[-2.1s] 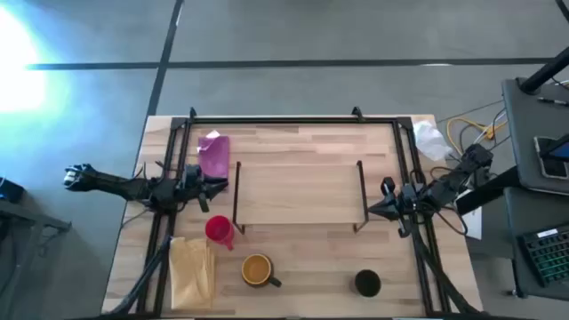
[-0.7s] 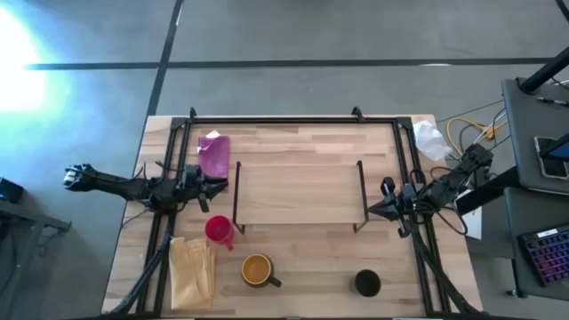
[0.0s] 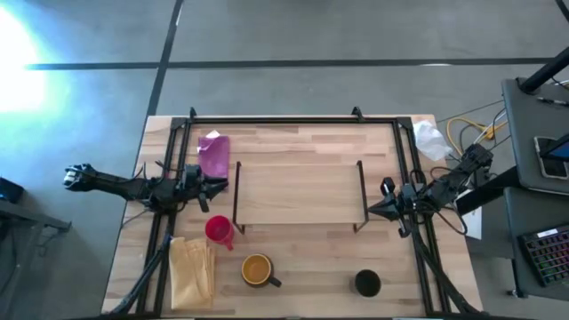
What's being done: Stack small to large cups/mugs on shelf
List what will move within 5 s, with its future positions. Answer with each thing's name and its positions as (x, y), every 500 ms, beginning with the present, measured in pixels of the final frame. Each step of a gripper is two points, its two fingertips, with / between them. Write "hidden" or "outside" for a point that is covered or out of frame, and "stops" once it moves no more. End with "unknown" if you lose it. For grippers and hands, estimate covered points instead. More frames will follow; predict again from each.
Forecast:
robot's left gripper: (228, 182)/(229, 184) (228, 182)/(229, 184) (218, 161)/(218, 163) (198, 141)/(198, 141) (213, 154)/(213, 157) (214, 188)/(215, 192) (213, 213)/(213, 217) (212, 211)/(215, 218) (214, 214)/(219, 222) (215, 217)/(220, 226) (216, 221)/(217, 224)
robot's right gripper: (369, 209)/(369, 209) (373, 195)/(373, 195) (397, 170)/(397, 170) (404, 169)/(404, 169) (399, 154)/(399, 154) (392, 158)/(392, 158) (387, 162)/(387, 162) (387, 162)/(387, 162) (388, 149)/(388, 149) stops

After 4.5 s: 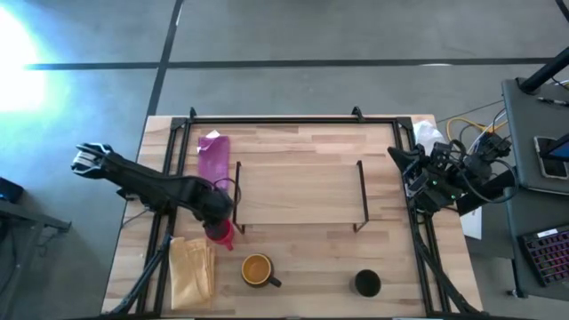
pink mug: (220, 231) (211, 226) (202, 221) (222, 203) (247, 195) (254, 196) (256, 196) (257, 194) (257, 192) (256, 192) (251, 194)
robot's left gripper: (215, 217)/(220, 226) (216, 221)/(217, 224) (207, 219)/(207, 219) (217, 187)/(217, 187) (249, 181)/(249, 181) (256, 182)/(256, 182) (257, 180)/(257, 181) (256, 172)/(257, 178) (253, 172)/(255, 177) (249, 177)/(251, 181) (252, 179)/(252, 179)
robot's right gripper: (387, 149)/(387, 149) (387, 149)/(387, 149) (387, 149)/(387, 149) (384, 153)/(384, 153) (372, 169)/(372, 169) (363, 177)/(363, 177) (361, 178)/(361, 178) (362, 175)/(362, 175) stops

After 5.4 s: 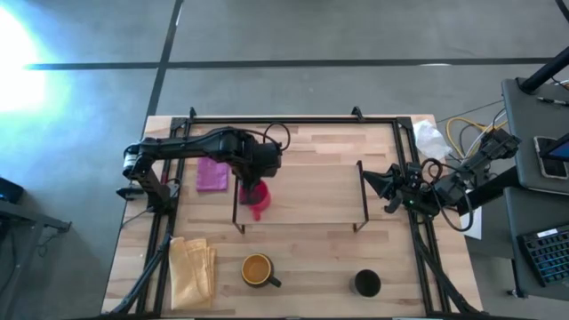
robot's left gripper: (258, 181)/(258, 181) (260, 183)/(260, 184) (261, 180)/(261, 184) (263, 182)/(263, 182) (267, 183)/(267, 183) (269, 181)/(269, 181) (271, 174)/(269, 180) (262, 166)/(262, 172) (248, 168)/(249, 174) (245, 185)/(248, 190) (247, 188)/(250, 193)
robot's right gripper: (363, 172)/(363, 172) (363, 172)/(363, 172) (363, 173)/(363, 172) (363, 173)/(363, 173) (363, 171)/(363, 171) (363, 171)/(363, 171) (363, 171)/(363, 171) (363, 172)/(363, 172) (331, 178)/(331, 178) (300, 199)/(300, 199) (272, 205)/(272, 205)

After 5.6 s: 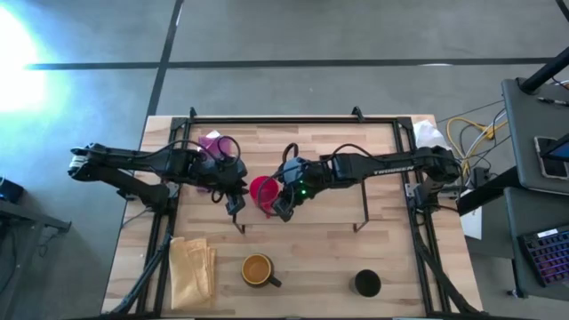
robot's left gripper: (249, 185)/(251, 190) (250, 183)/(253, 188) (242, 181)/(244, 187) (232, 198)/(233, 204) (226, 212)/(227, 218) (230, 246)/(230, 252) (236, 276)/(238, 281) (237, 263)/(241, 267) (246, 257)/(250, 261) (249, 260)/(253, 264) (250, 262)/(253, 267)
robot's right gripper: (272, 205)/(272, 205) (269, 205)/(269, 205) (267, 210)/(267, 210) (334, 198)/(335, 198) (336, 227)/(342, 221) (326, 222)/(331, 213) (326, 225)/(330, 216) (326, 232)/(333, 224) (329, 238)/(336, 231) stops

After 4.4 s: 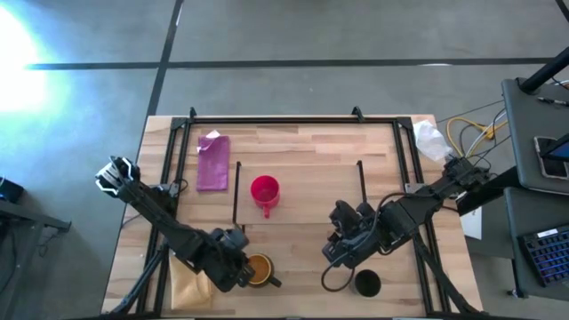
black mug with yellow interior: (259, 271) (259, 273) (256, 276) (279, 254) (301, 224) (308, 200) stops
robot's left gripper: (248, 259)/(252, 264) (250, 262)/(254, 267) (252, 262)/(252, 263) (266, 255)/(266, 256) (299, 196)/(299, 196) (311, 178)/(311, 178) (309, 173)/(309, 173) (307, 175)/(307, 175) (307, 174)/(307, 175) stops
robot's right gripper: (329, 239)/(336, 231) (330, 242)/(337, 234) (332, 246)/(339, 239) (332, 260)/(339, 253) (328, 255)/(333, 249) (342, 222)/(344, 220) (344, 215)/(344, 215) (326, 204)/(326, 204) (322, 205)/(322, 205) stops

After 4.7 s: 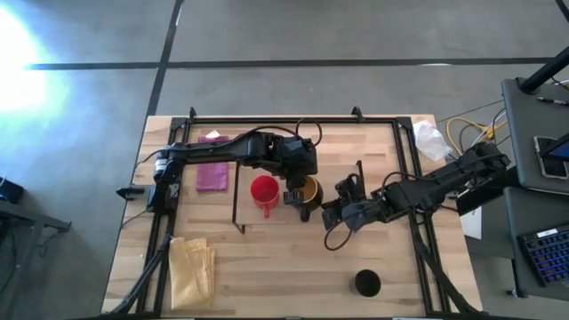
robot's right gripper: (322, 205)/(322, 205) (322, 207)/(322, 207) (331, 205)/(331, 205) (331, 201)/(332, 201) (332, 201)/(332, 201) (331, 197)/(331, 197) (328, 196)/(328, 196) (327, 196)/(327, 196) (328, 197)/(328, 197) (326, 196)/(326, 196) (324, 190)/(324, 189)

